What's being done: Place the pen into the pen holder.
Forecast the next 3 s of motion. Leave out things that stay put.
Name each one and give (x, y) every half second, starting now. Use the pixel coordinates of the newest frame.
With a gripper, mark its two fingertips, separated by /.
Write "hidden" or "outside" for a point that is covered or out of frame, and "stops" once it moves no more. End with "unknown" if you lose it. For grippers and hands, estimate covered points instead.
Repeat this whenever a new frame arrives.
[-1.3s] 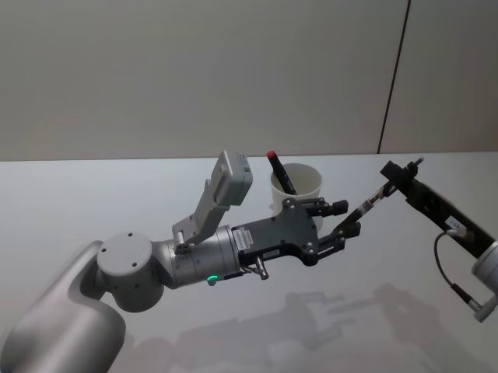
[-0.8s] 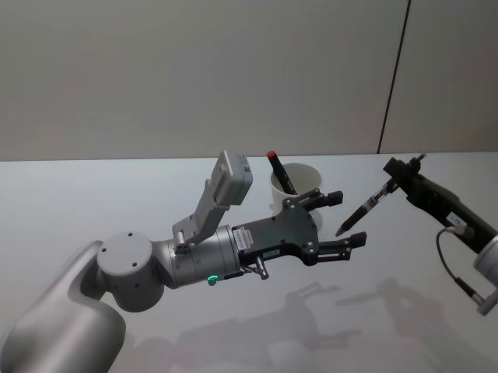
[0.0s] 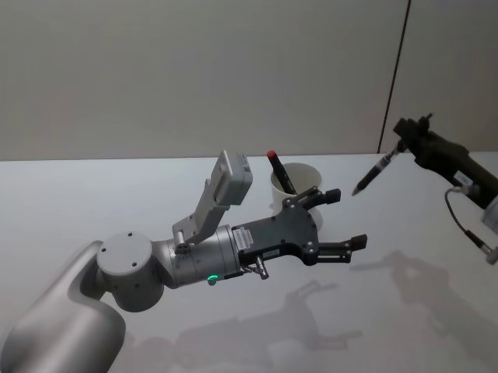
black pen with clear barrel: (391, 155) (372, 139) (352, 132) (336, 131) (322, 140) (312, 149) (308, 177)
robot's right gripper: (400, 127)/(405, 127) (378, 110)/(382, 109) (355, 104)/(360, 103) (337, 105)/(341, 104) (320, 116)/(324, 114) (309, 127)/(313, 125) (300, 133)/(311, 128)

